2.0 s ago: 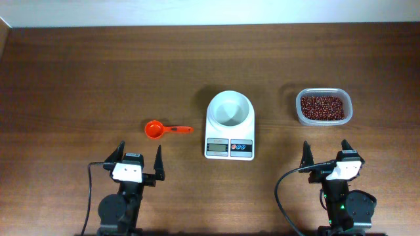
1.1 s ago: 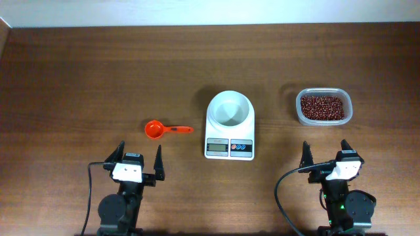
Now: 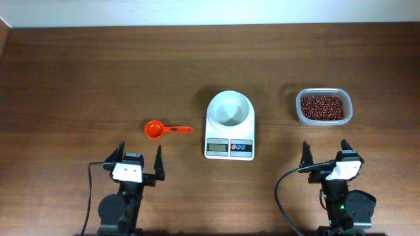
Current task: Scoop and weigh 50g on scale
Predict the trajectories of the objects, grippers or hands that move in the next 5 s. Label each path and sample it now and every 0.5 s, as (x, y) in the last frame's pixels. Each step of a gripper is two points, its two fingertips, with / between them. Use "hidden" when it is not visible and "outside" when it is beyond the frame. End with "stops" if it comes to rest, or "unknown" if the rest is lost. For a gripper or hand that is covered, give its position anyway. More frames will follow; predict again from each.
robot's left gripper: (124, 142)/(159, 146) (124, 142)/(159, 146) (124, 142)/(159, 146) (125, 142)/(160, 146) (131, 144)/(166, 151) (128, 140)/(163, 146) (152, 126)/(182, 136) (158, 129)/(186, 138) (141, 128)/(172, 125) (138, 147)/(164, 130) (132, 152)/(153, 129)

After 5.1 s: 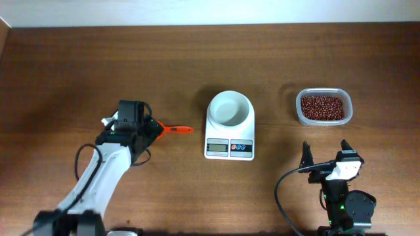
orange measuring scoop: (165, 130) (165, 130) (165, 130) (165, 130) (165, 130) (166, 128) (159, 147) (151, 170) (159, 170) (162, 172) (156, 160)
robot's left gripper: (134, 150)/(154, 127) (140, 141)/(155, 125) (147, 143)/(155, 128) (149, 142)/(154, 129) (150, 141)/(154, 131) (158, 136)/(158, 136) (124, 165)/(124, 165) (133, 176)/(133, 176) (142, 176)/(142, 176) (145, 178)/(145, 178) (139, 168)/(139, 168)

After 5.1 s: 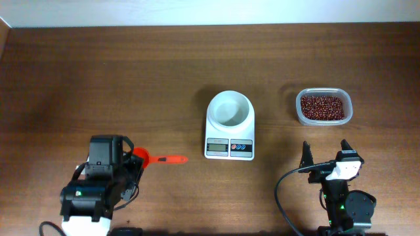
orange measuring scoop: (154, 158) (156, 159) (168, 158) (180, 157) (191, 162) (201, 169) (208, 171) stops
robot's left gripper: (137, 168)/(137, 168) (141, 171)/(141, 170) (153, 169)/(153, 169) (165, 166)/(165, 166) (175, 169)/(175, 169) (185, 176)/(185, 176) (192, 175)/(192, 175) (192, 177)/(192, 177) stops
robot's right gripper: (305, 142)/(341, 141) (279, 156)/(298, 147) (270, 172)/(278, 161) (272, 163)/(276, 158) (231, 178)/(242, 173) (211, 173)/(221, 171) (206, 176)/(210, 175) (207, 174)/(210, 173) stops

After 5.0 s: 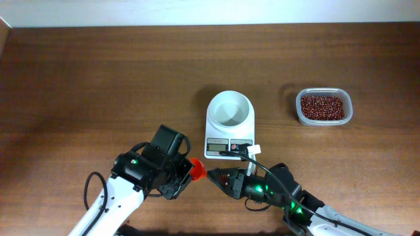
orange measuring scoop: (209, 173) (208, 173) (208, 174) (209, 180) (213, 187) (217, 189) (231, 167) (255, 153) (279, 143) (295, 137) (296, 133)
robot's left gripper: (191, 179)/(191, 179) (191, 179)/(191, 179) (187, 182)/(192, 175) (177, 192)/(198, 164) (177, 190)/(198, 163) (167, 164)/(193, 143) (165, 163)/(192, 143) (165, 163)/(191, 143) (191, 154)/(191, 154) (238, 152)/(238, 152) (236, 146)/(237, 146)
robot's right gripper: (208, 174)/(211, 173) (209, 174)/(210, 174) (209, 175)/(209, 175) (211, 177)/(211, 177) (214, 187)/(214, 187) (219, 190)/(219, 190) (235, 168)/(235, 168) (280, 142)/(280, 142) (284, 146)/(284, 146) (301, 141)/(301, 141) (302, 139)/(302, 139)

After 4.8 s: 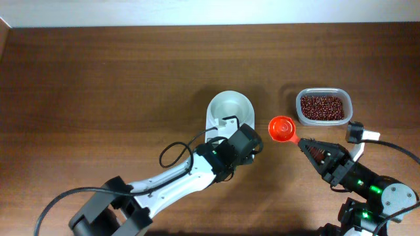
orange measuring scoop: (295, 137) (299, 128) (300, 125) stops
robot's right gripper: (301, 141)/(301, 141) (304, 131)/(304, 130) (304, 127)/(304, 127) (304, 127)/(304, 127) (304, 127)/(304, 127) (304, 127)/(304, 127) (304, 127)/(304, 127) (304, 127)/(304, 127) (304, 127)/(304, 127) (304, 127)/(304, 127) (306, 124)/(306, 124)

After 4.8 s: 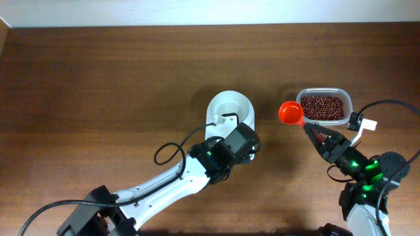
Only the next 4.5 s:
robot's left gripper: (237, 144)/(237, 144) (236, 148)/(236, 148) (235, 146)/(235, 146) (235, 145)/(235, 145) (235, 145)/(235, 145) (236, 145)/(236, 145) (235, 145)/(235, 145) (234, 145)/(234, 145) (230, 145)/(230, 145) (178, 143)/(209, 158)

